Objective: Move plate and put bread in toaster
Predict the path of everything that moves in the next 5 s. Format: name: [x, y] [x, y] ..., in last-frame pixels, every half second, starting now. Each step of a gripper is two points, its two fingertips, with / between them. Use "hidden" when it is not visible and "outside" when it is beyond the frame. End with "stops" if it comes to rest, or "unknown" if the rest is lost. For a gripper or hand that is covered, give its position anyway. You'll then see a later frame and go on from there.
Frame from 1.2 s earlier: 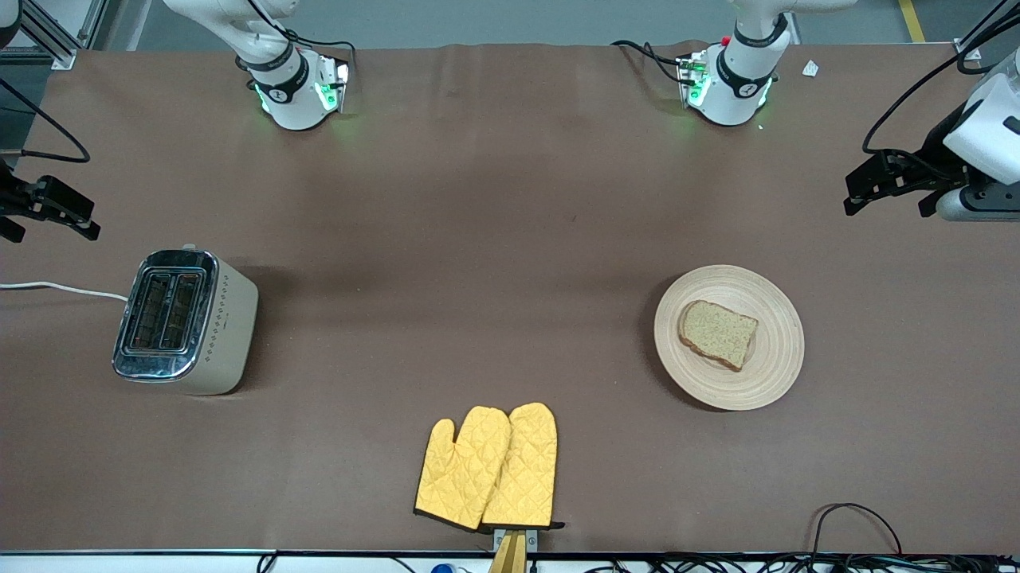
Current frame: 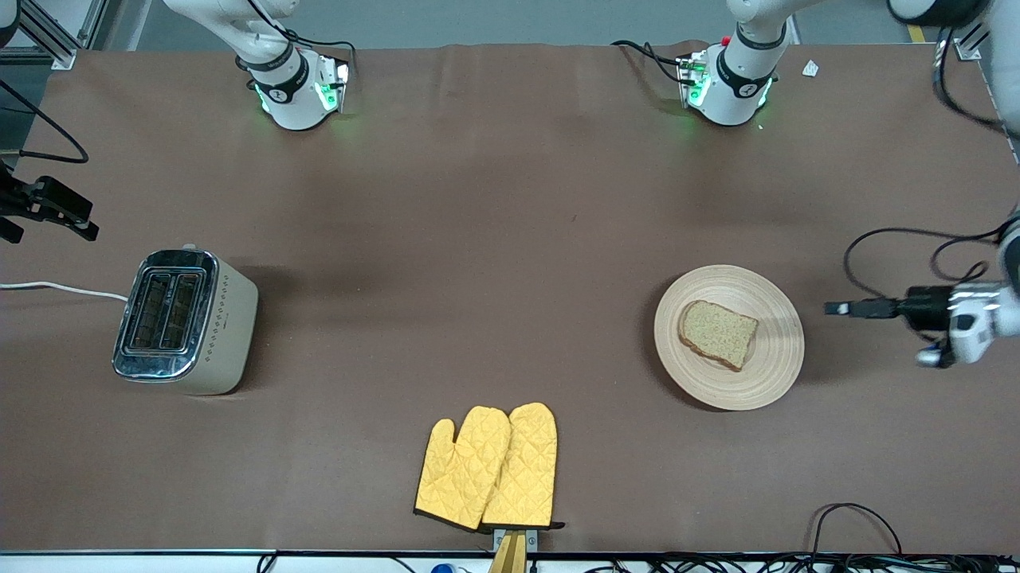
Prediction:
round wooden plate: [728, 337] [728, 337] [728, 337] [725, 341] [683, 352] [570, 366] [460, 357] [410, 355] stops
slice of bread: [719, 334] [719, 334] [719, 334] [715, 338] [672, 350] [561, 365] [450, 357] [402, 355] stops
robot's left gripper: [826, 309]/[841, 308] [797, 323]/[811, 323] [795, 330]/[799, 330] [795, 331]/[796, 332] [769, 340]/[770, 341] [636, 357]/[638, 358] [492, 334]/[495, 333] [465, 323]/[472, 322] [503, 353]/[529, 348] [656, 363]/[688, 370] [767, 329]/[823, 347]
robot's right gripper: [23, 237]/[93, 235] [23, 237]/[93, 235] [23, 237]/[93, 235] [23, 237]/[93, 235] [26, 237]/[95, 235] [68, 255]/[129, 258] [174, 320]/[227, 322] [246, 355]/[289, 358] [335, 344]/[375, 352] [356, 343]/[383, 349] [357, 342]/[381, 348]

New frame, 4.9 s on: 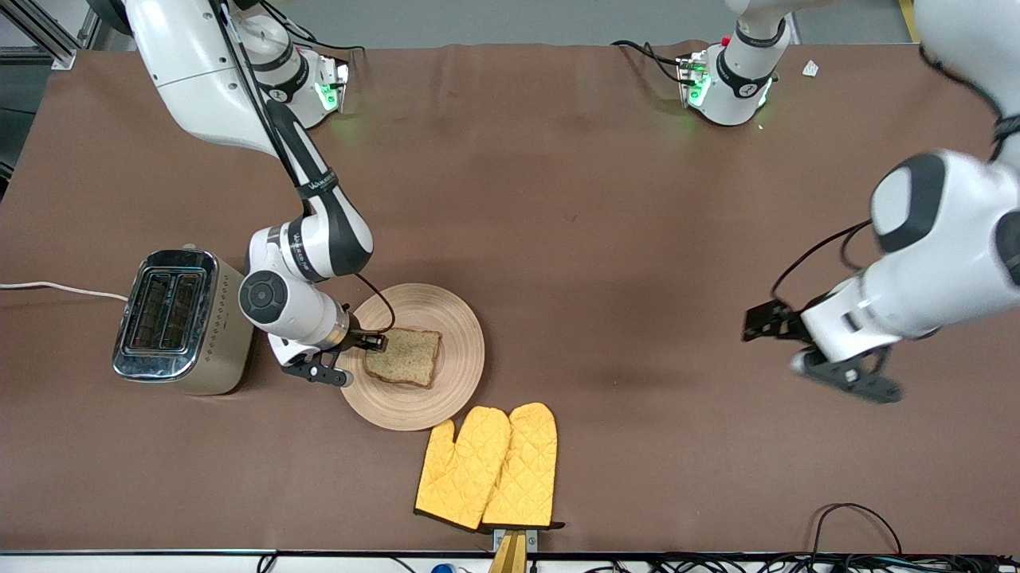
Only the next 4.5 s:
slice of bread: [402, 357] [402, 357] [399, 355] [350, 344] [239, 322] [135, 301] [138, 303] [148, 307] [160, 313] [169, 317]
robot's left gripper: [747, 337]/[799, 356] [871, 239]/[946, 251] [854, 228]/[926, 235] [859, 213]/[929, 216] [865, 211]/[934, 212] [858, 210]/[927, 212] stops
robot's right gripper: [357, 342]/[381, 348] [360, 342]/[382, 347] [372, 344]/[373, 345] [335, 337]/[337, 337] [197, 298]/[200, 299] [126, 287]/[129, 287] [120, 283]/[123, 284] [140, 289]/[142, 289] [146, 292]/[182, 306] [84, 252]/[145, 281]

